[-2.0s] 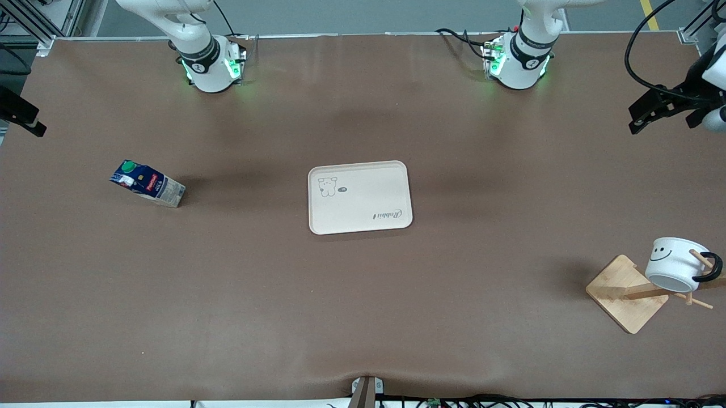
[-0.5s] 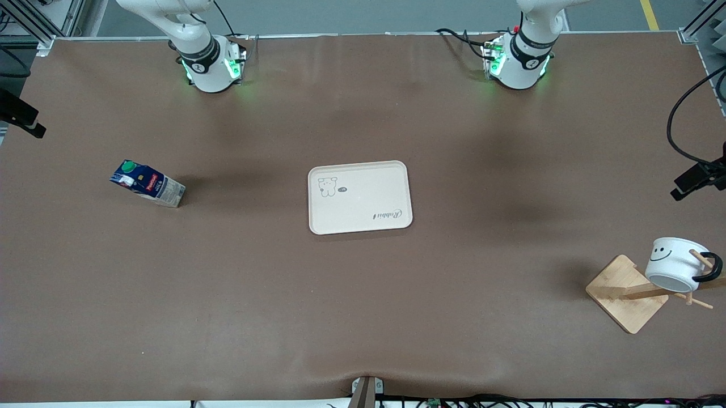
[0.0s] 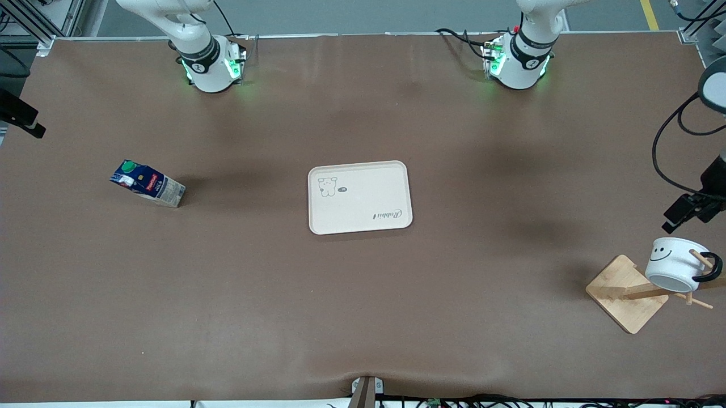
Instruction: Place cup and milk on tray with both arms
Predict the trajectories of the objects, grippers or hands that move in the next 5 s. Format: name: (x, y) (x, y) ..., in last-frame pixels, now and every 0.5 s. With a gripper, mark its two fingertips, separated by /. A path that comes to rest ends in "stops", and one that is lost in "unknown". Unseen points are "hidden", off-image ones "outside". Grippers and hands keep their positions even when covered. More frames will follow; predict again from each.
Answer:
white smiley cup: (678, 264) (679, 266) (679, 266) (672, 254) hidden hidden hidden hidden hidden hidden (388, 197)
robot's left gripper: (672, 231)/(704, 220) (664, 255)/(690, 248) (659, 262)/(662, 262) (651, 246)/(654, 246) (605, 235)/(607, 234) (468, 212)/(470, 211) (385, 189)/(387, 188) (378, 188)/(380, 187) (369, 197)/(380, 192) (406, 221)/(438, 207) (515, 219)/(553, 205)
robot's right gripper: outside/(42, 134) outside/(41, 134) outside/(41, 134) outside/(42, 135) outside/(42, 135) outside/(41, 136) outside/(42, 136) (14, 146)/(61, 150) (26, 164)/(72, 168) (38, 171)/(82, 175) (56, 178)/(96, 182)

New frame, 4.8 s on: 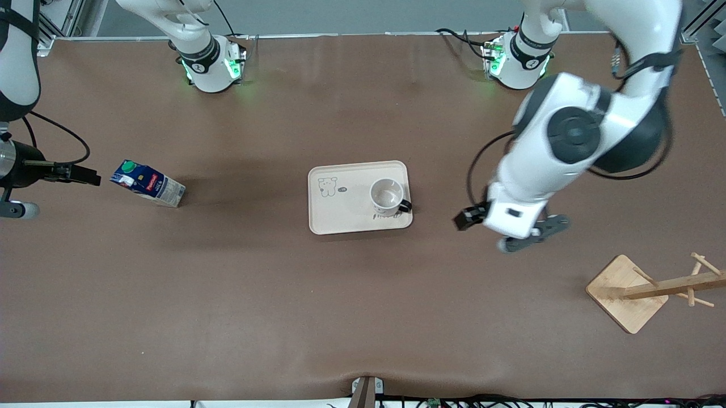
blue milk carton: (149, 184) (149, 184) (149, 184) (149, 184) (152, 183) (148, 174) (176, 183) (242, 195) (289, 195) (311, 188) (325, 182)
robot's left gripper: (469, 225)/(504, 210) (577, 204)/(620, 192) (640, 184)/(688, 175) (662, 158)/(715, 149) (656, 144)/(709, 137) (658, 140)/(710, 133) stops
robot's right gripper: (56, 177)/(97, 181) (60, 182)/(96, 188) (88, 185)/(118, 193) (97, 175)/(126, 182) (121, 177)/(146, 184) (126, 168)/(144, 174) (144, 179)/(161, 184) (219, 196)/(240, 196) (275, 195)/(297, 196) (298, 184)/(320, 183) (309, 181)/(331, 180)

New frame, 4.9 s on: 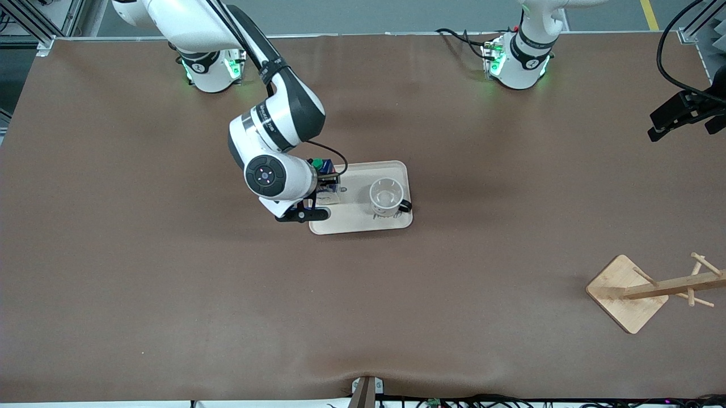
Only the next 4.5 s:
robot's left gripper: (656, 137)/(709, 130) (653, 137)/(706, 130) (649, 136)/(702, 130) (648, 136)/(701, 130) (647, 135)/(700, 129) (647, 134)/(700, 128) (645, 134)/(698, 128) (629, 129)/(680, 124) stops
robot's right gripper: (308, 181)/(330, 180) (312, 184)/(334, 182) (306, 185)/(338, 183) (305, 189)/(338, 187) (288, 203)/(325, 204) (226, 201)/(266, 205) (140, 167)/(182, 178) (58, 164)/(98, 175) (15, 159)/(56, 161) (32, 144)/(70, 161)

